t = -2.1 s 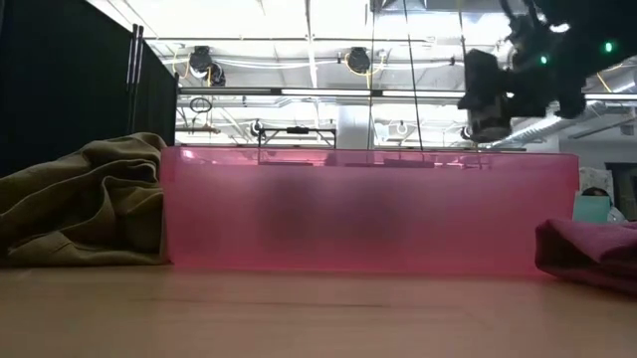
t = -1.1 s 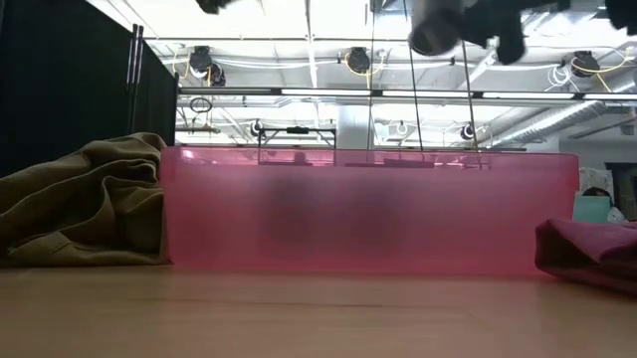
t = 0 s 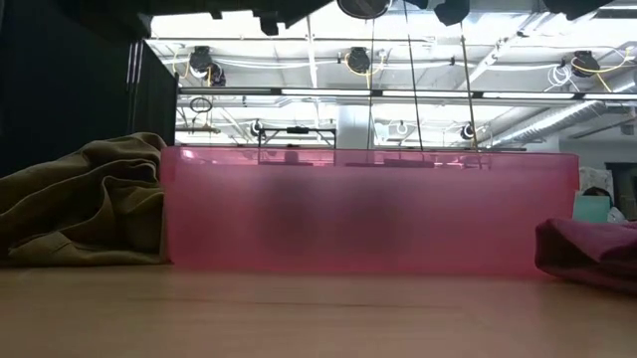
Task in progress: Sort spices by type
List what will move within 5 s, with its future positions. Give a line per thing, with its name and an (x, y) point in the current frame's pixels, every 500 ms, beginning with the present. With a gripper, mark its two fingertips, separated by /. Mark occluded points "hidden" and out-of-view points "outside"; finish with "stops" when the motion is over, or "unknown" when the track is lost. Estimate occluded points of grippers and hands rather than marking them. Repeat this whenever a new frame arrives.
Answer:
clear spice jar with dark lid: (364, 1) (356, 0) (353, 0) (349, 8) (349, 16) (350, 15) (349, 11) (348, 8) (349, 10) (354, 19) (432, 62)
robot's left gripper: outside outside outside (354, 19)/(370, 1) (336, 42)/(351, 50) (337, 34)/(351, 42) (337, 25)/(351, 29) (339, 13)/(354, 14) (340, 13)/(355, 13) (331, 29)/(350, 27) (316, 44)/(337, 50)
robot's right gripper: outside outside outside outside outside outside outside outside outside outside (436, 90)/(447, 90)

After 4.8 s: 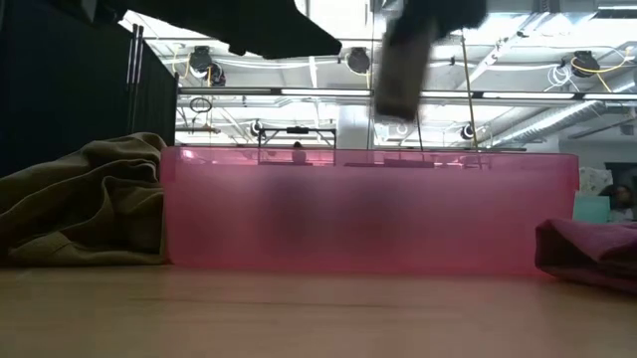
clear spice jar with dark lid: (407, 57) (469, 70) (500, 109) (524, 144) (521, 157) hidden hidden hidden hidden hidden hidden
robot's left gripper: (323, 43)/(343, 48) (294, 5)/(316, 3) outside outside outside stops
robot's right gripper: (388, 46)/(400, 58) (454, 70)/(468, 74) (503, 108)/(523, 118) (506, 138)/(528, 140) (500, 151)/(522, 150) (494, 168)/(515, 169) (496, 187)/(517, 188) (493, 186)/(518, 186) stops

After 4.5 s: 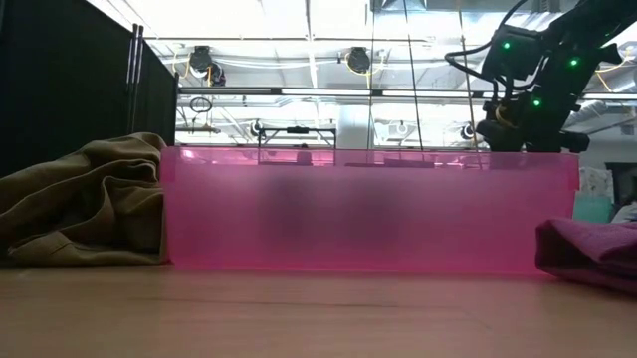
robot's left gripper: outside outside outside outside outside outside (159, 28)/(151, 6) (172, 70)/(162, 51) (173, 89)/(167, 75) stops
robot's right gripper: (491, 185)/(516, 185) (490, 184)/(517, 186) (488, 184)/(518, 185) (472, 141)/(503, 149) outside/(396, 22) outside outside (523, 19)/(494, 41) (537, 11)/(500, 33) (535, 19)/(496, 45) (535, 19)/(496, 45)

